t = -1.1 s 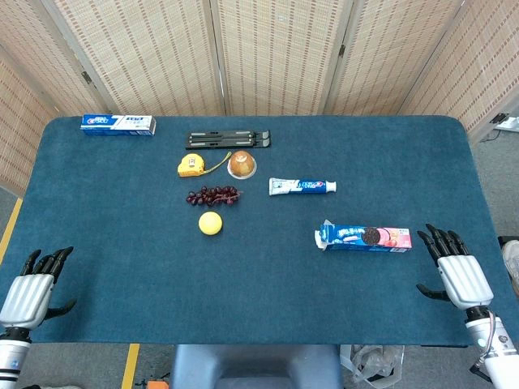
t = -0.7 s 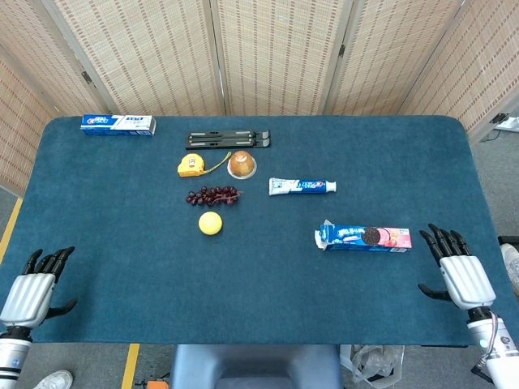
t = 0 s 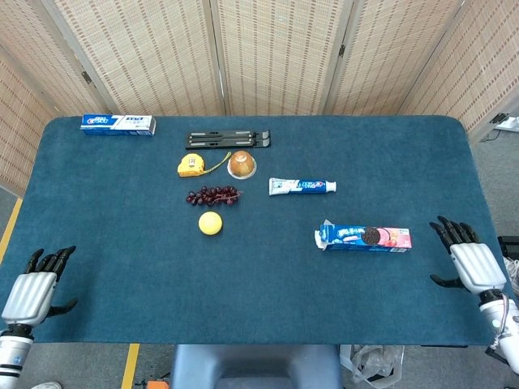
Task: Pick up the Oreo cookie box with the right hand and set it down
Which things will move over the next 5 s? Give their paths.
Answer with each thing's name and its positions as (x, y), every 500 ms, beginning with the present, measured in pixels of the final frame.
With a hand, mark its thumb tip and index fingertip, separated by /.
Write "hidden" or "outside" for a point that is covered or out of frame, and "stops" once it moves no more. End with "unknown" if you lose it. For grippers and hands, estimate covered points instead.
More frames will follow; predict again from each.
blue and pink Oreo box: (364, 238) (364, 238) (364, 238) (364, 238) (365, 236) (371, 225) (376, 209) (385, 192) (385, 185) (365, 197) (345, 221)
blue cookie packet: hidden hidden hidden hidden hidden hidden hidden hidden (357, 194) (356, 204) (360, 209)
left robot hand: (78, 299)/(75, 246) (78, 298)/(77, 247) (77, 296)/(77, 247) (75, 292)/(76, 246) (76, 292)/(76, 246) (77, 292)/(78, 247) (80, 295)/(82, 248) (82, 295)/(85, 248) (85, 295)/(88, 249) stops
right robot hand: (431, 276)/(430, 223) (419, 264)/(412, 219) (410, 256)/(402, 219) (404, 253)/(398, 223) (403, 247)/(400, 222) (409, 232)/(404, 206) (414, 212)/(401, 183) (416, 195)/(402, 169) (419, 191)/(407, 163) (405, 204)/(394, 174) (387, 229)/(382, 195)

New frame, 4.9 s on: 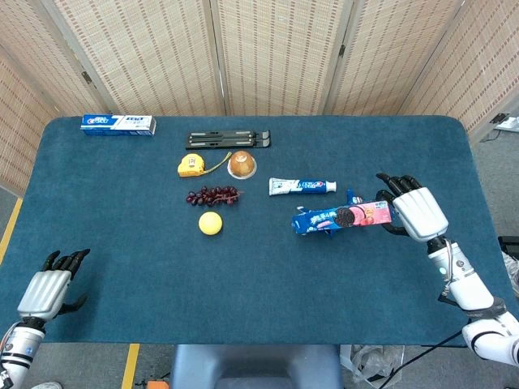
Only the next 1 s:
blue and pink Oreo box: (344, 217) (349, 238) (349, 238)
right robot hand: (382, 224)/(376, 195) (408, 245)/(404, 193) (438, 263)/(453, 212)

